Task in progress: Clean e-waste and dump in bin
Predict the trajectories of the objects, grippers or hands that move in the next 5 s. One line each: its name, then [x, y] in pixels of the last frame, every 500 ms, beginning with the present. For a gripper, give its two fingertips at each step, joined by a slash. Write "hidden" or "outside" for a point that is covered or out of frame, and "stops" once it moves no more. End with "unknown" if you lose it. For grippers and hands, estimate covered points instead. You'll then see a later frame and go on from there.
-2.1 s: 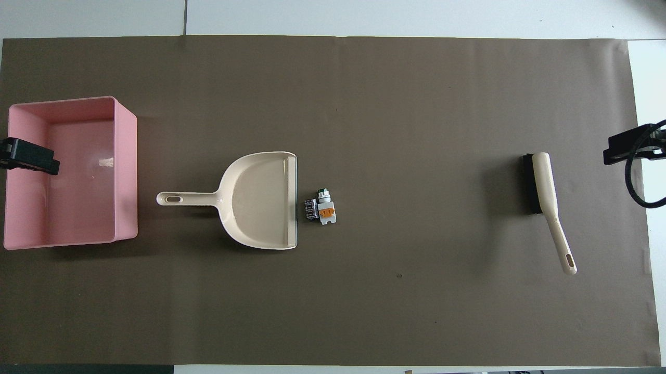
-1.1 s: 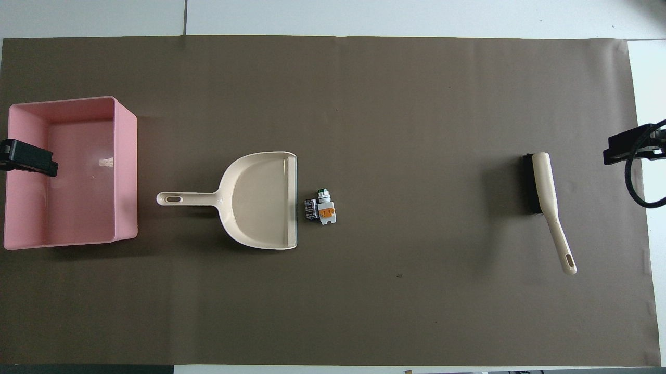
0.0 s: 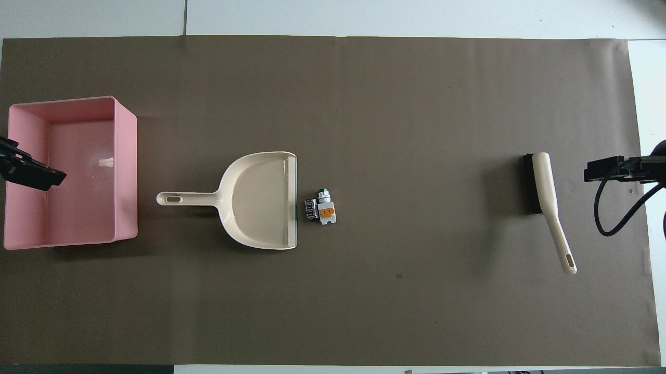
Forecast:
beige dustpan: [246, 201] [246, 201] [246, 201] [246, 201] [246, 201] [246, 200] [245, 198] [238, 197] [232, 201] [237, 206] [240, 208]
beige hand brush with black bristles: [547, 206] [547, 206] [547, 206] [547, 206] [547, 206] [548, 204] [551, 193] [534, 177] [448, 200] [384, 224] [350, 236]
robot's left gripper: [54, 176]/[8, 147] [94, 181]/[75, 138] [148, 193]/[140, 151] [182, 203]/[178, 165] [193, 211]/[190, 175] [200, 211]/[198, 183] [202, 204]/[201, 191] [194, 200]/[194, 186] [184, 199]/[185, 185] [193, 209]/[193, 195] [195, 213]/[195, 199]
robot's right gripper: [643, 175]/[589, 174] [602, 209]/[558, 209] [587, 226]/[548, 227] [585, 234]/[548, 236] [581, 234]/[547, 236] [566, 234]/[553, 235] [569, 221]/[558, 222] [552, 207]/[540, 208] [462, 228]/[450, 230] [392, 259]/[381, 260] [361, 268]/[351, 269]

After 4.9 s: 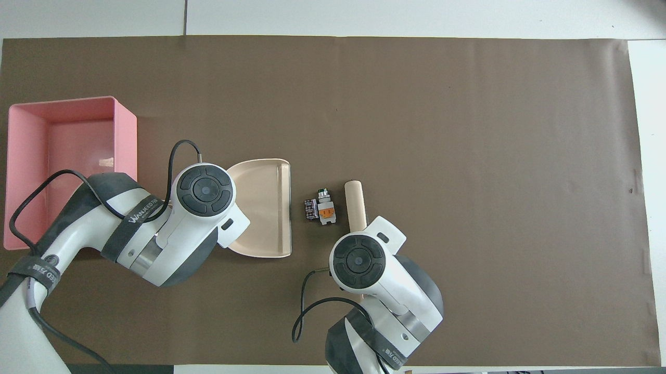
beige dustpan: [239, 208] [242, 209] [242, 209] [247, 206] [249, 205] [214, 186] [147, 174] [70, 176] [20, 173] [3, 170] [3, 171]
beige hand brush with black bristles: [359, 235] [319, 241] [276, 243] [304, 239] [409, 213] [501, 200] [543, 194] [541, 197] [540, 202] stops
grey switch with orange and green parts: [326, 208] [303, 209] [264, 208] [268, 207] [270, 206] [237, 187] [172, 176] [97, 178] [45, 176] [16, 173] hidden
small black electronic component: [310, 210] [289, 212] [250, 210] [254, 207] [257, 206] [223, 187] [156, 176] [71, 177] [14, 173] hidden [94, 195]
robot's left gripper: [195, 212]/[195, 199] [199, 215]/[198, 201] [198, 215]/[198, 201] [202, 211]/[202, 197] [205, 207]/[206, 193] [173, 190]/[174, 176] [90, 174]/[91, 158] outside outside outside outside
robot's right gripper: [368, 266]/[358, 267] [328, 271]/[318, 272] [281, 276]/[270, 276] [302, 276]/[290, 276] [415, 247]/[402, 246] [531, 228]/[519, 228] [561, 226]/[550, 226] [551, 231]/[540, 232] [554, 233]/[543, 234] [552, 235]/[542, 235] [564, 232]/[534, 233]

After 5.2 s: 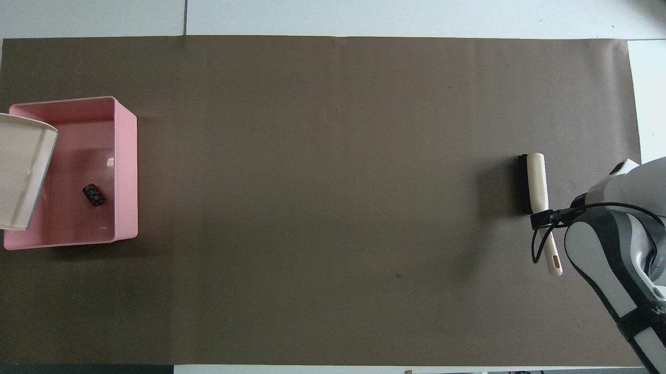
beige dustpan: [3, 170] [2, 164] [12, 165] [70, 175] [175, 194] [238, 207] [255, 207] stops
small black electronic component: [94, 195] [80, 208] [86, 202] hidden hidden hidden hidden hidden hidden [92, 198] [88, 201]
robot's left gripper: outside outside outside outside [123, 183]/[128, 168] [197, 206]/[199, 192] [213, 206]/[215, 192] [213, 211]/[213, 188] [178, 221]/[158, 186] [132, 204]/[90, 186] [68, 169]/[15, 159]
robot's right gripper: [575, 222]/[536, 224] [605, 167]/[558, 170] [650, 154]/[590, 148] outside/[616, 135] outside/[614, 147] outside/[605, 147] stops

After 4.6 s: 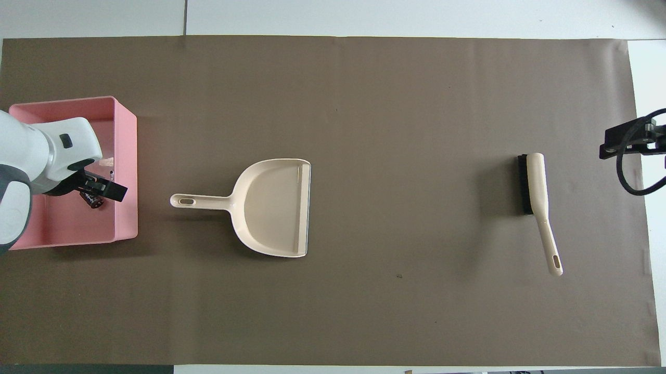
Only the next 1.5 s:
robot's left gripper: [118, 194]/[73, 179] [61, 164]/[7, 154] [45, 168]/outside [32, 181]/outside

